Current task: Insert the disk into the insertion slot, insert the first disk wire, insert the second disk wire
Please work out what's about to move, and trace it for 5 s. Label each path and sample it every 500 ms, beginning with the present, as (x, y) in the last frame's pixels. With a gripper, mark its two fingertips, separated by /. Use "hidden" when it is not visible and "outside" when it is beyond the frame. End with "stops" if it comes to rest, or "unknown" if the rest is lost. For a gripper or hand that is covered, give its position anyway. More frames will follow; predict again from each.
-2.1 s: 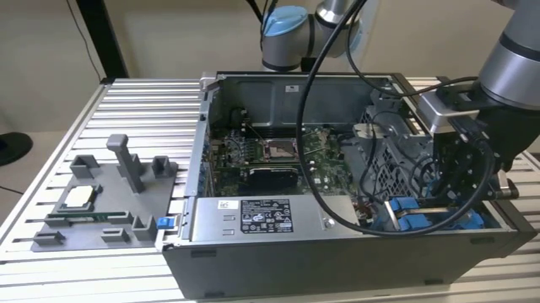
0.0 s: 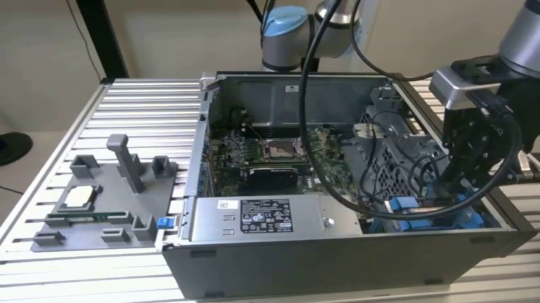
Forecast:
gripper: (456, 184)/(456, 184) (459, 180)/(459, 180) (459, 179)/(459, 179) (460, 179)/(460, 179) (463, 179)/(463, 179) (467, 179)/(467, 179) (472, 178)/(472, 178) (477, 178)/(477, 178) (483, 177)/(483, 177) stops

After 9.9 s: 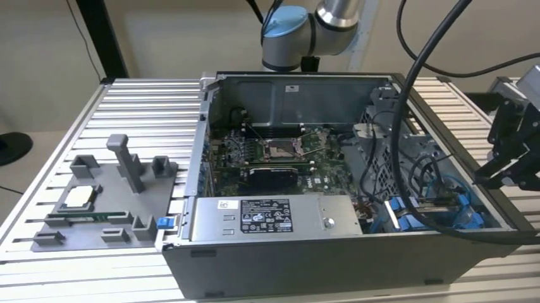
gripper: (488, 178)/(488, 178) (489, 178)/(489, 178) (479, 148)/(514, 202) (479, 144)/(511, 199) (480, 145)/(511, 200) (481, 147)/(511, 203) (479, 147)/(507, 202) (477, 146)/(503, 201) (476, 143)/(501, 199) (479, 173)/(479, 173) (480, 170)/(480, 170)

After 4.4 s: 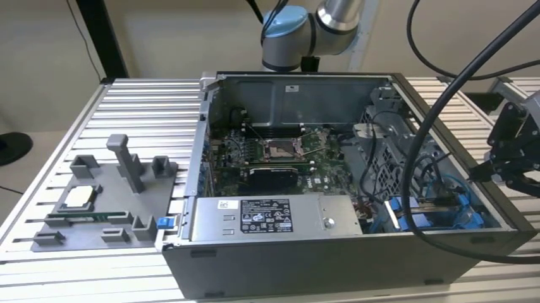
black disk cable with connector: (440, 159) (438, 157) (437, 155) (432, 151) (427, 149) (422, 146) (418, 142) (415, 143) (411, 145) (407, 147) (406, 150)
gripper: (480, 173)/(480, 173) (479, 171)/(479, 171) (479, 167)/(479, 167) (470, 166)/(470, 166) (462, 165)/(462, 165) (457, 161)/(457, 161) (454, 156)/(454, 156) (448, 153)/(448, 153) (440, 154)/(440, 154) (436, 158)/(436, 158) (435, 165)/(435, 165)

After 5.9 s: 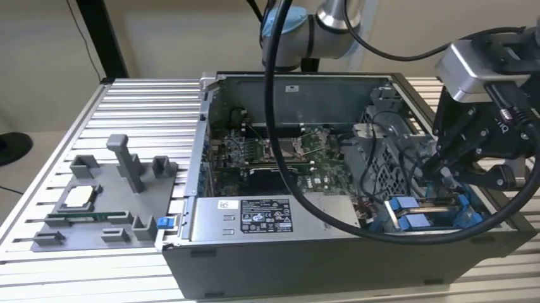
black disk cable with connector: (407, 155) (409, 158) (411, 161) (413, 164) stops
gripper: (437, 172)/(437, 172) (442, 183)/(442, 183) (445, 190)/(445, 190) (446, 187)/(446, 187) (447, 184)/(447, 184) (450, 183)/(450, 183) (451, 182)/(451, 182) (450, 181)/(450, 181) stops

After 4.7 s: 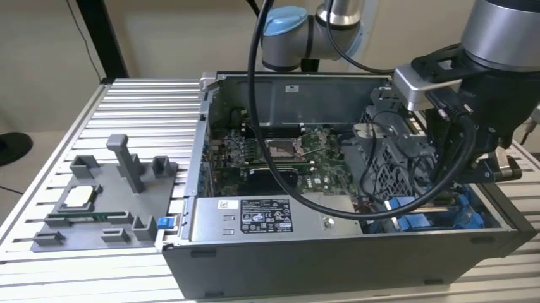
gripper: (446, 181)/(446, 181) (446, 181)/(446, 181) (445, 182)/(445, 182) (444, 186)/(444, 186) (443, 188)/(443, 188) stops

